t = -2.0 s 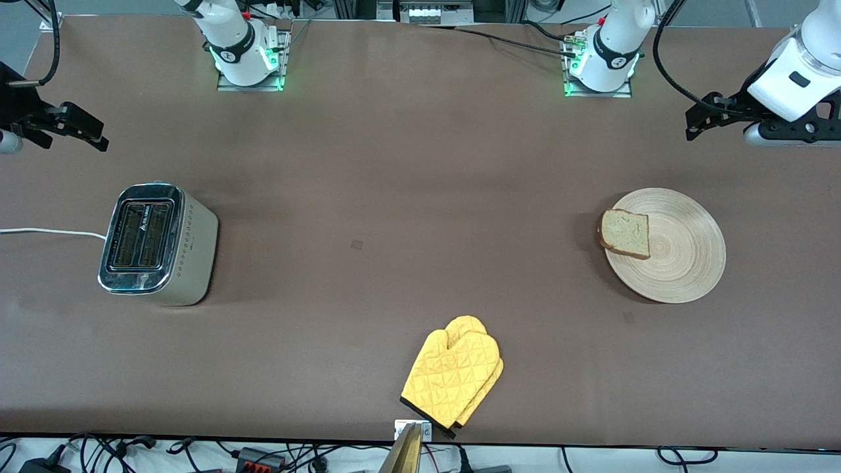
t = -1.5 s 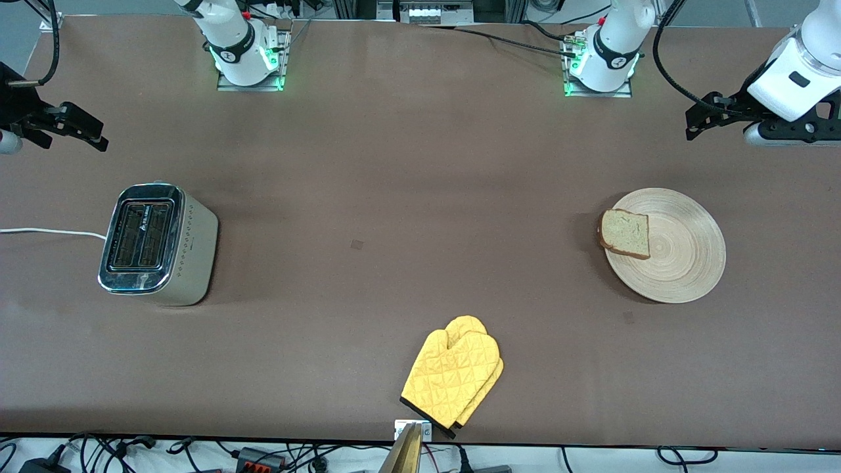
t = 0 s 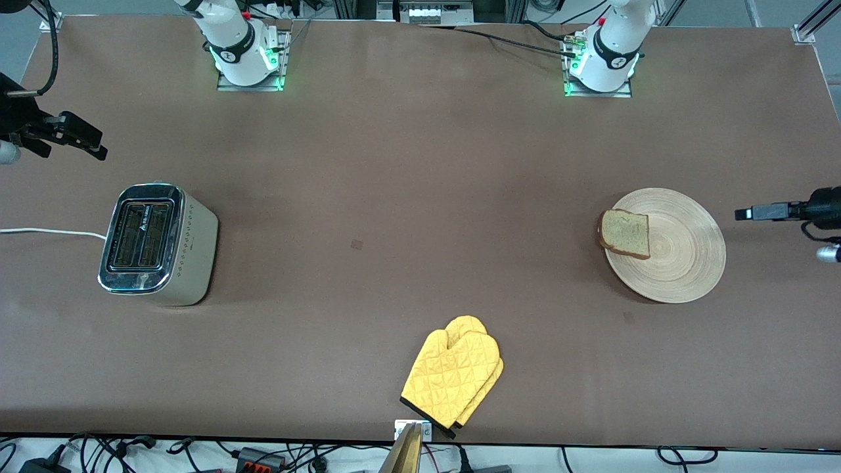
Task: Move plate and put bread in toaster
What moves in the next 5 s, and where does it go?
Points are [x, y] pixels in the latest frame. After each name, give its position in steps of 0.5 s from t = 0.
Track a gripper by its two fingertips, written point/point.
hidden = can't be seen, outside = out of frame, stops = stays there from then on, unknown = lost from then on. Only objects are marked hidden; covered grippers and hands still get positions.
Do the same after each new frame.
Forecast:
round wooden plate: [665, 244] [665, 244] [665, 244] [665, 244] [665, 244] [663, 245] [660, 246] [631, 247] [589, 248] [529, 249] [458, 250]
slice of bread: [624, 234] [624, 234] [624, 234] [624, 234] [624, 234] [623, 234] [616, 237] [586, 239] [544, 238] [486, 238] [414, 241]
robot's left gripper: [736, 216]/[763, 216] [716, 229]/[732, 229] [718, 233]/[734, 234] [718, 231]/[734, 232] [703, 231]/[717, 231] [695, 231]/[702, 231] [697, 229]/[699, 229] [683, 225]/[683, 225] [644, 228]/[644, 228] [569, 238]/[569, 238] [498, 252]/[499, 252]
robot's right gripper: [51, 153]/[102, 156] [53, 154]/[104, 156] [55, 154]/[105, 157] [55, 155]/[105, 157] [57, 156]/[107, 159] [58, 158]/[108, 161] [56, 160]/[105, 163] [58, 164]/[107, 167] [60, 176]/[109, 179] [68, 192]/[116, 194] [75, 196]/[123, 197]

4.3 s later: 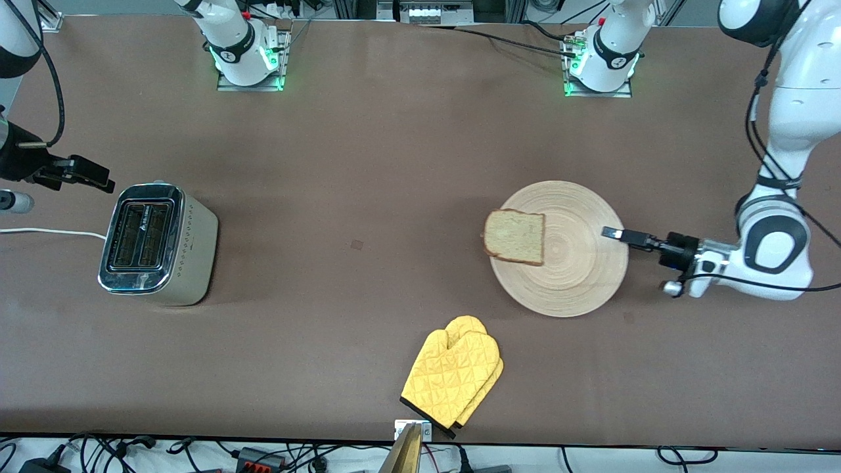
round wooden plate: [559, 248] [487, 249] [415, 250] [370, 252] [360, 248] stops
slice of bread: [515, 236] [444, 240] [372, 243] [326, 247] [319, 244] stops
robot's left gripper: [601, 231]/[601, 231] [526, 252]/[527, 252] [447, 241]/[449, 241] [411, 228]/[413, 229] [397, 225]/[399, 225] [394, 229]/[405, 229] [443, 237]/[455, 239] [531, 247]/[546, 252] [627, 237]/[656, 250] [709, 214]/[751, 227] [745, 173]/[793, 186]
robot's right gripper: [62, 186]/[110, 188] [75, 195]/[122, 197] [88, 200]/[134, 200] [151, 229]/[193, 225] [176, 241]/[216, 236] [198, 246]/[236, 241] [220, 249]/[255, 244] [253, 245]/[280, 244] [270, 236]/[294, 238] [280, 232]/[301, 236] [286, 231]/[303, 234]

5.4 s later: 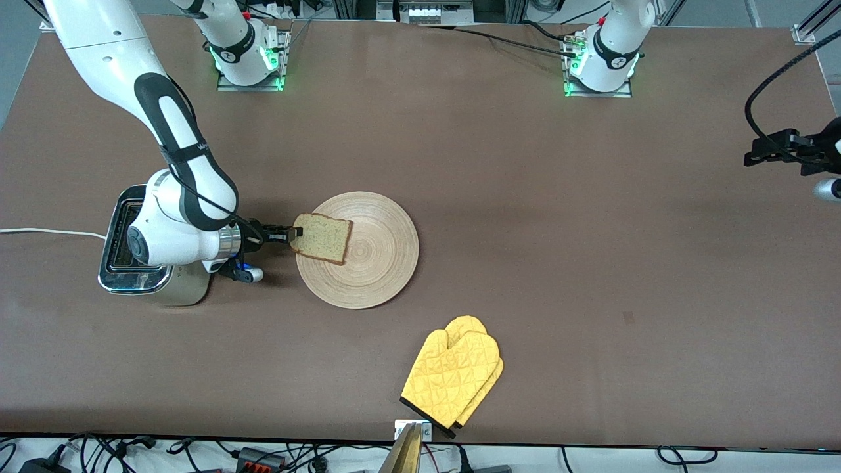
slice of bread: [322, 238] [315, 241] [293, 242] [201, 234] [138, 228] [132, 226] [130, 224] [135, 221] [138, 222] [140, 227] [143, 229]
robot's left gripper: [747, 161]/[799, 170] [730, 144]/[783, 150] [710, 129]/[765, 137] [716, 136]/[770, 143] [715, 136]/[769, 144] [715, 136]/[768, 143] [715, 136]/[769, 143] [716, 145]/[769, 151] [713, 150]/[765, 147] [701, 151]/[751, 149] [696, 152]/[746, 151]
robot's right gripper: [294, 230]/[300, 231] [295, 231]/[299, 231] [273, 234]/[276, 234] [167, 224]/[172, 224] [94, 213]/[99, 213] [100, 211]/[105, 212] [108, 208]/[113, 208] [111, 203]/[116, 204] [115, 214]/[120, 214] [120, 220]/[125, 221] [122, 222]/[141, 224]

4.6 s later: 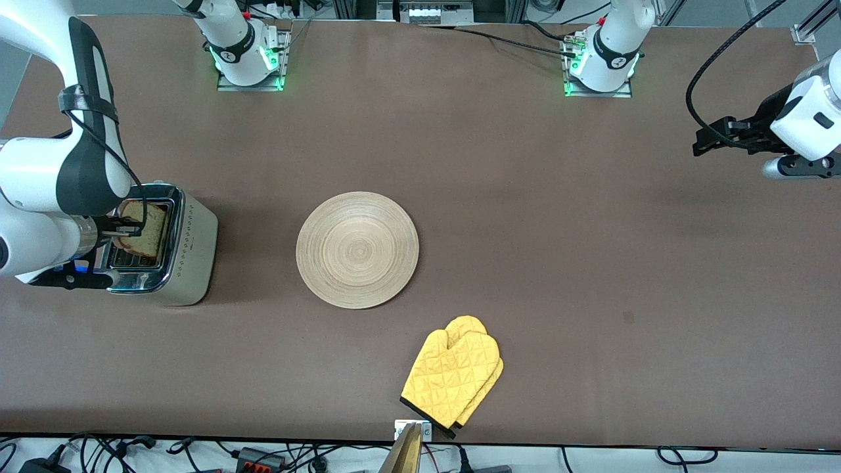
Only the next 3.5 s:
robot's right gripper: [123, 220]/[127, 221] [110, 223]/[139, 226] [59, 217]/[112, 223] [29, 207]/[84, 213] [29, 204]/[82, 209] [48, 160]/[99, 164] stops

